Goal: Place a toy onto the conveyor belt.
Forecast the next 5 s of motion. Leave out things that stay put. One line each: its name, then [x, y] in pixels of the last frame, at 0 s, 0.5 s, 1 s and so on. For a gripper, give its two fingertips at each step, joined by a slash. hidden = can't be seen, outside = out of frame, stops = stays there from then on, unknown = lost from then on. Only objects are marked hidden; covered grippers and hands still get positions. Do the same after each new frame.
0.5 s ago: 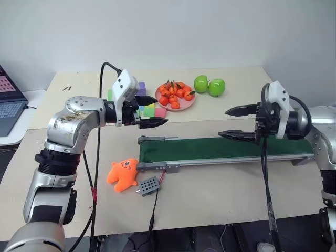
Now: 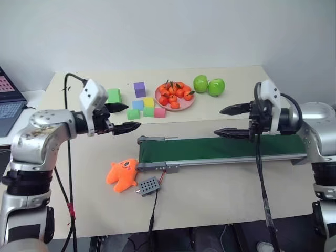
orange plush toy: [123, 174] [123, 174] [123, 174] [123, 175] [122, 176] [134, 159] [148, 141] [160, 141] [152, 145] [181, 142] [211, 141]
left gripper: [129, 107]/[141, 124] [117, 130]/[130, 147] [106, 154]/[120, 170] [117, 161]/[127, 178] [119, 167]/[125, 182] [128, 155]/[132, 163] [142, 137]/[146, 144] [153, 137]/[158, 144] [149, 133]/[152, 151] [151, 117]/[160, 138] [152, 97]/[162, 118]
right gripper: [219, 112]/[214, 132] [216, 114]/[210, 133] [212, 115]/[207, 134] [212, 114]/[206, 133] [214, 115]/[207, 134] [215, 117]/[209, 136] [217, 119]/[210, 137] [220, 119]/[213, 138] [220, 120]/[213, 139] [220, 120]/[213, 139] [228, 115]/[220, 134]

